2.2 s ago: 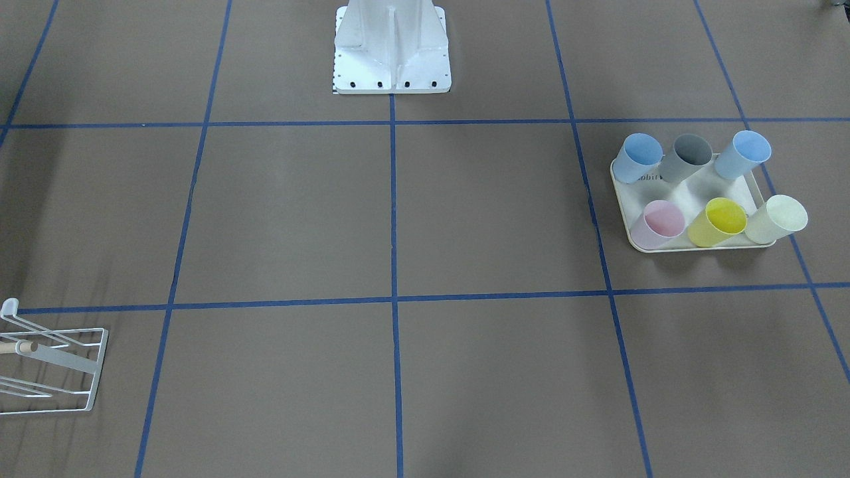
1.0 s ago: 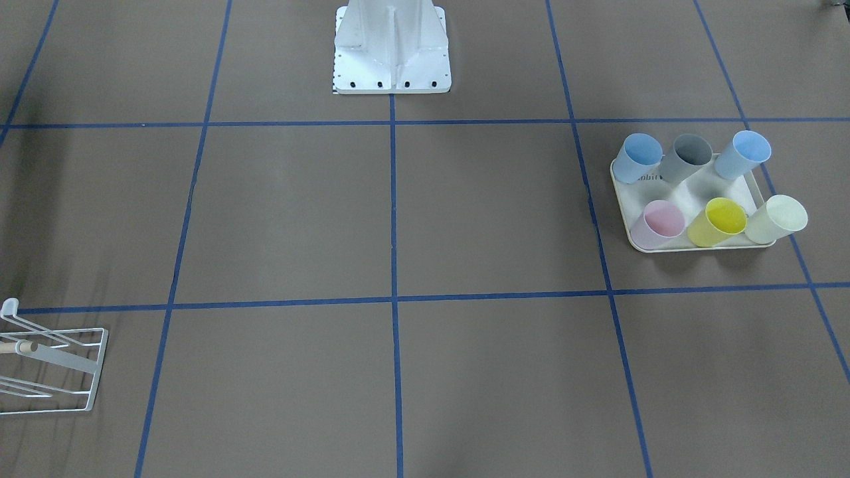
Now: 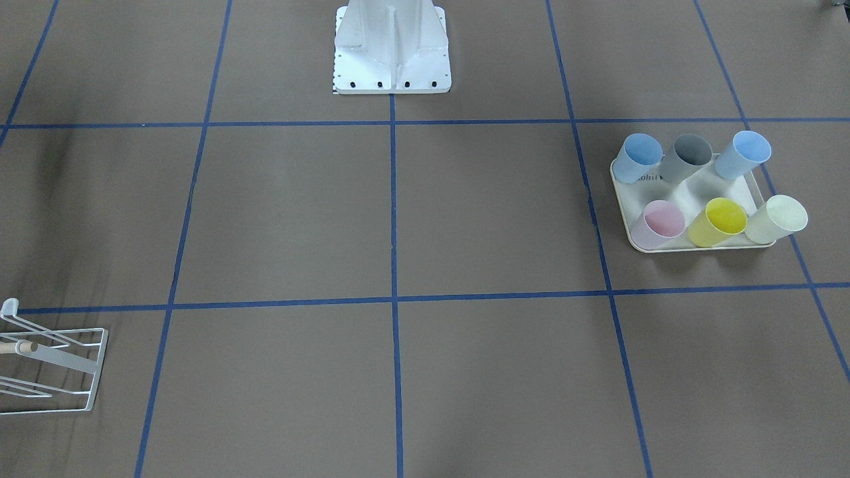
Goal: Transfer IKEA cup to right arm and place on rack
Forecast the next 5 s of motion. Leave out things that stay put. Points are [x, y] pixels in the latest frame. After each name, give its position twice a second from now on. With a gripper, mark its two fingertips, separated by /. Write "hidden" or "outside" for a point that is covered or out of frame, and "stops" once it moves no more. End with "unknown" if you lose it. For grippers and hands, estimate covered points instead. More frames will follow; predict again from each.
cream white plastic cup: [777, 219] [777, 219] [777, 219] [774, 216] [770, 210] [791, 208] [812, 206] [749, 179] [648, 147] [555, 120] [500, 107]
robot's left gripper: outside outside/[815, 212] [833, 223]/[789, 213] [805, 222]/[788, 218] [789, 212]/[788, 212] [836, 216]/[835, 216] outside [781, 175]/[780, 174] [655, 140]/[654, 140] [565, 114]/[565, 114] [520, 98]/[520, 98]
robot's right gripper: outside [13, 187]/outside [16, 186]/outside [16, 186]/outside [16, 186]/outside [23, 189]/outside [63, 188]/[5, 223] [123, 193]/[61, 234] [233, 178]/[181, 223] [343, 129]/[307, 172] [415, 112]/[387, 146]

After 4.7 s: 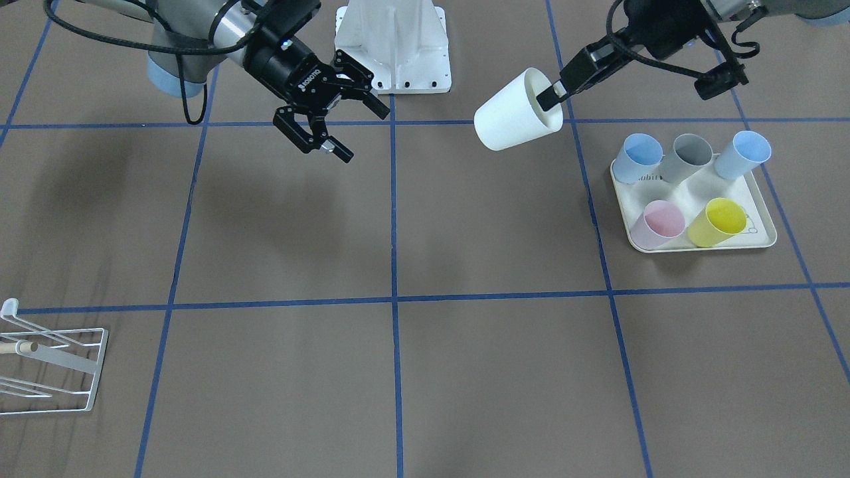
cream white plastic cup: [518, 110] [489, 104] [459, 98] [442, 93] [438, 90] [435, 89] [433, 89] [431, 92] [425, 99] [419, 107] [363, 139]
robot's left gripper: [542, 106]/[542, 106] [509, 95]/[508, 95] [472, 95]/[471, 95] [467, 89]/[467, 89] [460, 87]/[459, 87] [455, 85]/[454, 85] [454, 84]/[453, 84] [450, 83]/[449, 83] [458, 79]/[438, 80] [492, 85]/[458, 84] [570, 136]/[534, 135]
robot's right gripper: [384, 118]/[350, 158] [426, 106]/[398, 139] [437, 98]/[410, 131] [437, 98]/[409, 130] [437, 97]/[409, 129] [438, 98]/[411, 129] [437, 102]/[415, 129] [436, 106]/[416, 129] [434, 110]/[414, 132] [424, 120]/[403, 141] [355, 153]/[325, 170]

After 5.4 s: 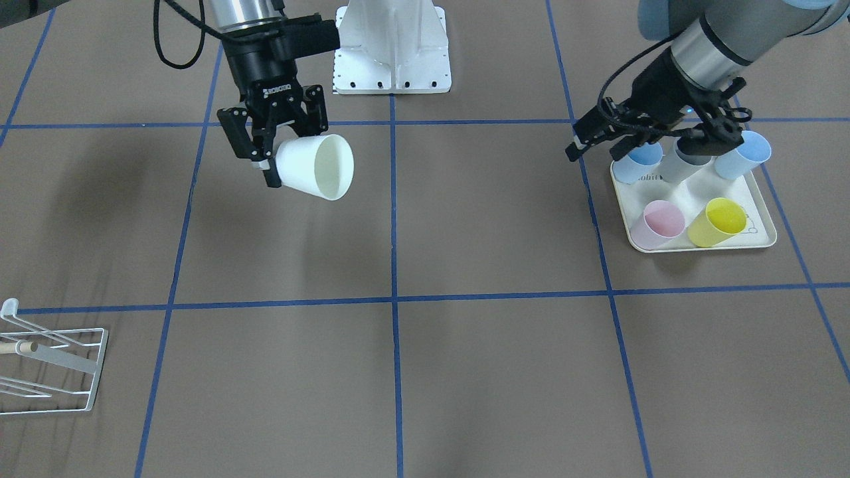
cream white plastic cup: [315, 166] [151, 225] hidden hidden hidden hidden hidden hidden hidden hidden hidden
robot's left gripper: [660, 174]/[615, 172] [787, 185]/[734, 176] [816, 183]/[762, 172] stops
robot's right gripper: [276, 186]/[237, 201] [138, 222]/[89, 240] outside outside outside outside outside outside outside outside outside

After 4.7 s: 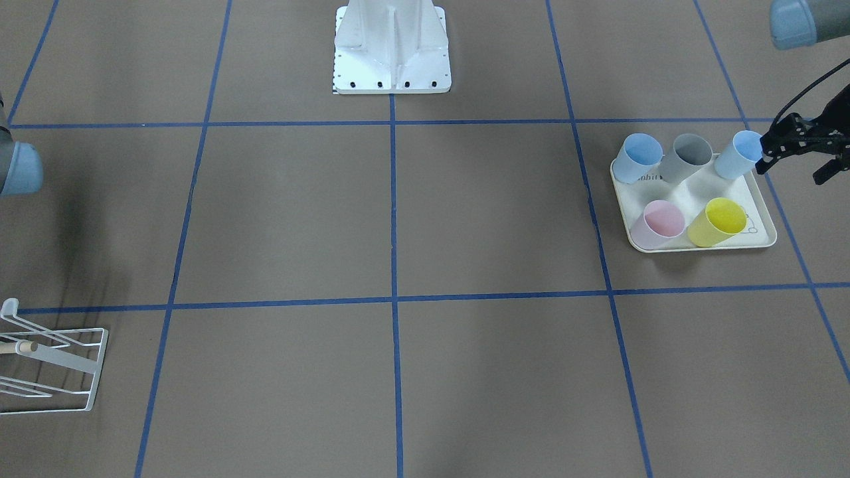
robot's left gripper: [813, 181]/[760, 171] [813, 181]/[759, 171] [813, 181]/[759, 171] [816, 180]/[761, 169] [817, 180]/[762, 169] [834, 181]/[778, 172] [824, 197]/[772, 191] [786, 210]/[740, 205] [765, 220]/[729, 215] [756, 221]/[731, 217] [749, 221]/[733, 219]
robot's right gripper: outside outside outside outside outside [87, 232]/[14, 270] [227, 197]/[169, 230] [272, 180]/[217, 211] stops

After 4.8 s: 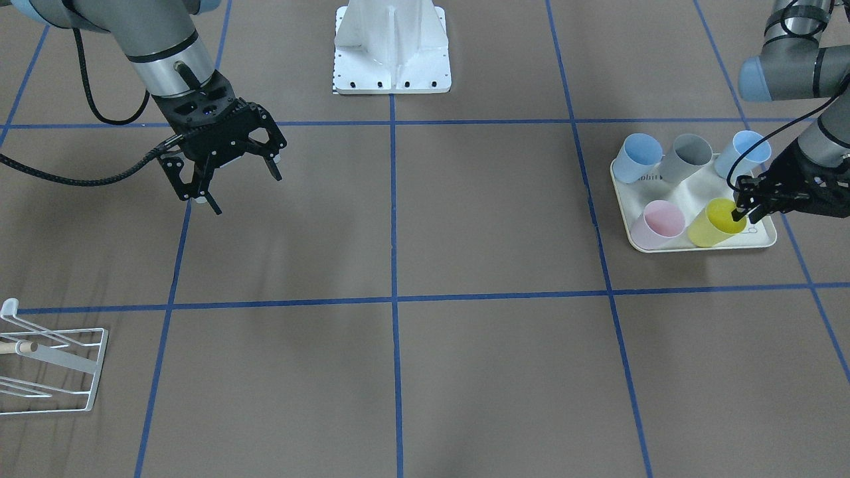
yellow plastic cup: [717, 222] [727, 219] [737, 216] [738, 206] [697, 175] [599, 144] [500, 113] [460, 101] [454, 101] [449, 103] [445, 105]
robot's left gripper: [751, 221]/[733, 218] [740, 220]/[739, 220] [743, 216]/[742, 216] [772, 203]/[771, 203] [716, 158]/[716, 158] [605, 112]/[605, 112] [506, 97]/[506, 97] [488, 95]/[488, 95] [483, 95]/[483, 95] [475, 101]/[474, 101] [473, 100]/[473, 100]
robot's right gripper: [275, 179]/[221, 210] [275, 180]/[220, 210] [281, 178]/[228, 210] [316, 177]/[266, 211] [364, 160]/[319, 192] [396, 151]/[354, 184] [423, 141]/[386, 174] [442, 121]/[409, 154] [446, 115]/[414, 147] stops

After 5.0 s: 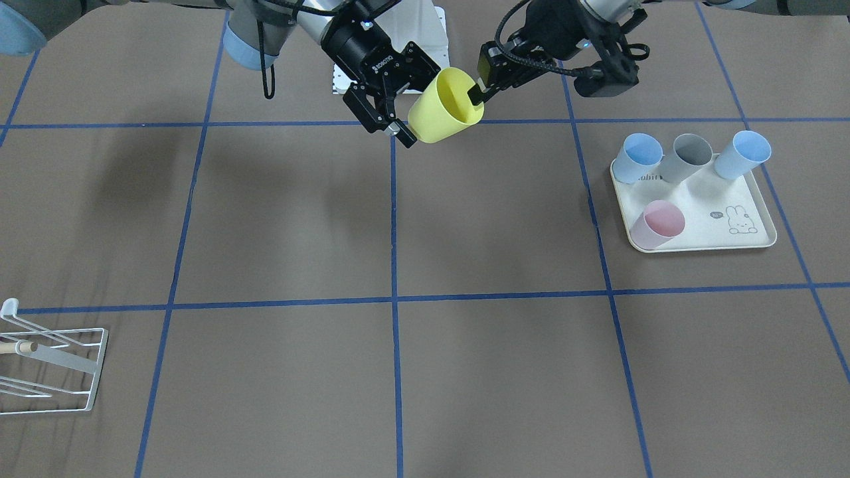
yellow plastic cup: [445, 105] [444, 103] [443, 101] [441, 101] [437, 109] [401, 134] [291, 197] [174, 254] [47, 297] hidden hidden
robot's left gripper: [473, 100]/[473, 100] [469, 99]/[468, 99] [466, 100]/[465, 100] [470, 97]/[459, 96] [513, 100]/[470, 95] [611, 151]/[567, 143] [745, 184]/[691, 174] [785, 185]/[730, 173] [826, 184]/[769, 170] stops
robot's right gripper: [448, 111]/[415, 143] [451, 108]/[419, 139] [452, 107]/[425, 133] [450, 110]/[426, 133] [443, 121]/[418, 143] [397, 151]/[368, 169] [307, 205]/[275, 219] [166, 255]/[135, 272] outside outside outside

